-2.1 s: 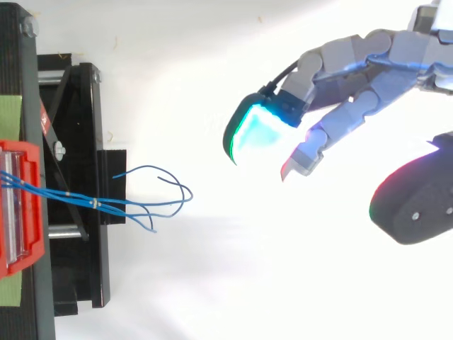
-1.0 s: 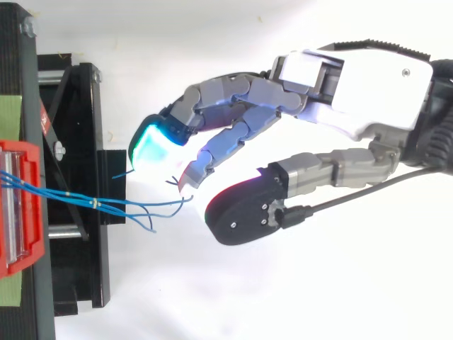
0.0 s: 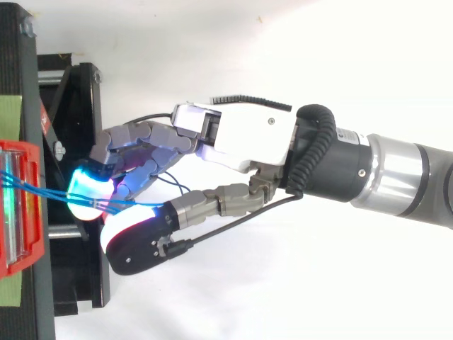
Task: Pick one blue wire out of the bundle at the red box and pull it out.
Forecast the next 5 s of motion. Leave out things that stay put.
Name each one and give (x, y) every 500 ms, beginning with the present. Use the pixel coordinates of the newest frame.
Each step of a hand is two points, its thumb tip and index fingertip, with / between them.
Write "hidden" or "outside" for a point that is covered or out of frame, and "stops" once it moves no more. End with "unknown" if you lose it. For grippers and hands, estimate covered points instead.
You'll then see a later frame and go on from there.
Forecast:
blue wire: (117, 201) (117, 201) (117, 202) (114, 212) (120, 214) (131, 210) (133, 203) (138, 208) (136, 204) (132, 209) (128, 220)
blue wire: (112, 210) (112, 210) (112, 209) (110, 219) (115, 220) (124, 214) (126, 209) (129, 212) (128, 212) (126, 217) (123, 225)
blue wire: (98, 205) (98, 205) (98, 205) (96, 214) (100, 218) (106, 210) (108, 206) (110, 210) (109, 209) (107, 213) (106, 220)
robot hand: (104, 242)/(82, 217) (99, 241)/(85, 228) (93, 223)/(81, 227) (85, 227)/(74, 235) (96, 231)/(89, 234) (108, 241)/(108, 229) (101, 224)/(110, 227) (113, 242)/(108, 227) (100, 221)/(109, 226) (97, 218)/(108, 226) (100, 227)/(107, 226)

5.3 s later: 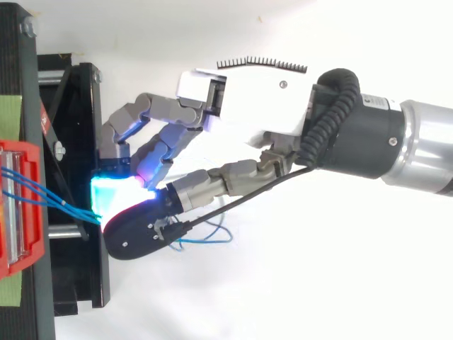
blue wire: (126, 227) (114, 235) (103, 243) (99, 249) (106, 251) (114, 254) (124, 252) (128, 254) stops
blue wire: (122, 230) (110, 239) (99, 248) (95, 254) (103, 256) (110, 259) (120, 256) (125, 258) (124, 262) stops
blue wire: (105, 225) (95, 232) (85, 240) (82, 246) (88, 247) (95, 249) (103, 245) (106, 247) (105, 251) stops
robot hand: (102, 232)/(106, 227) (97, 246)/(97, 237) (92, 260)/(89, 247) (92, 269)/(87, 255) (98, 272)/(95, 258) (104, 275)/(104, 261) (113, 271)/(115, 260) (110, 262)/(119, 263) (116, 280)/(116, 268) (119, 286)/(115, 270) (113, 275)/(115, 270)

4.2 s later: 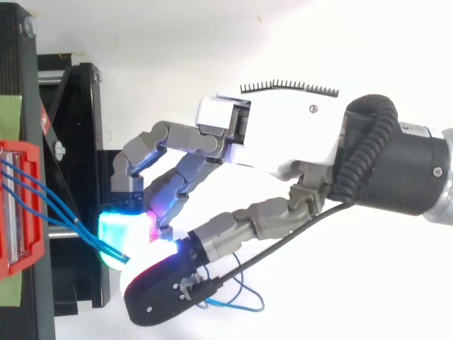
blue wire: (105, 252) (105, 253) (105, 253) (105, 253) (105, 254) (104, 254) (103, 254) (102, 255) (103, 256) (102, 257) (98, 264)
robot hand: (122, 293)/(115, 270) (116, 282)/(115, 270) (110, 271)/(115, 270) (105, 260)/(114, 270) (116, 284)/(113, 270) (120, 291)/(113, 270) (121, 291)/(114, 270) (122, 290)/(114, 271) (122, 290)/(115, 271) (121, 292)/(114, 271) (118, 289)/(112, 272)

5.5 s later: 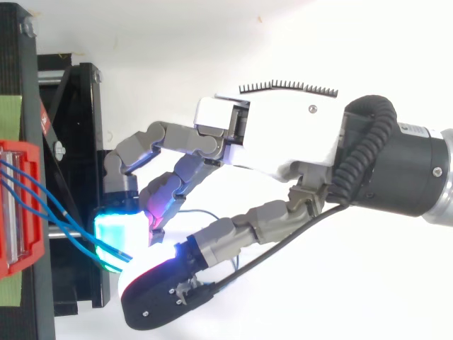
blue wire: (100, 261) (99, 263) (98, 264) (97, 265) (96, 265) (95, 266) (82, 280) (79, 283) (82, 280) (85, 276) (86, 274)

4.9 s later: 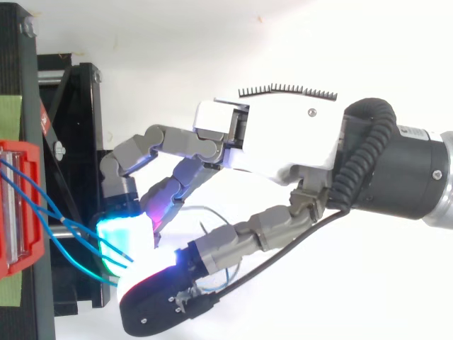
blue wire: (129, 259) (128, 263) (125, 267) (122, 272) (125, 270) (124, 271) (127, 270) (127, 269) stops
blue wire: (123, 266) (121, 270) (119, 274) (116, 278) (118, 277) (117, 279) (121, 278) stops
blue wire: (87, 273) (82, 279) (81, 280) (81, 280) (82, 279) (83, 278) (85, 277) (84, 278) (80, 283) (76, 288) (76, 288)
robot hand: (118, 302)/(118, 277) (117, 303)/(113, 281) (104, 263)/(109, 285) (96, 238)/(104, 286) (94, 220)/(105, 284) (113, 291)/(103, 283) (121, 308)/(110, 285) (119, 306)/(111, 286) (118, 304)/(109, 286) (117, 302)/(107, 285) (116, 301)/(108, 284)

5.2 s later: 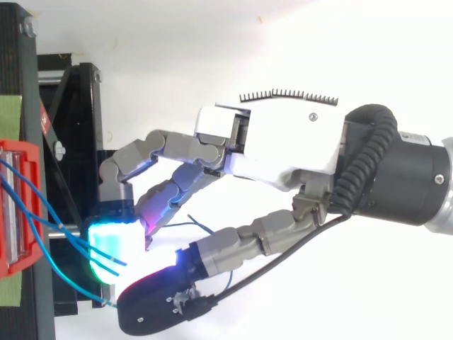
blue wire: (126, 265) (134, 256) (147, 223) (150, 199) (150, 200) stops
blue wire: (119, 275) (127, 266) (139, 228) (139, 208) (105, 258) (100, 265) (98, 270) (98, 270) (98, 269) stops
blue wire: (76, 288) (87, 275) (101, 242) (103, 220) (92, 219) stops
robot hand: (115, 300)/(108, 283) (129, 289)/(123, 275) (164, 261)/(163, 239) (163, 234)/(164, 212) stops

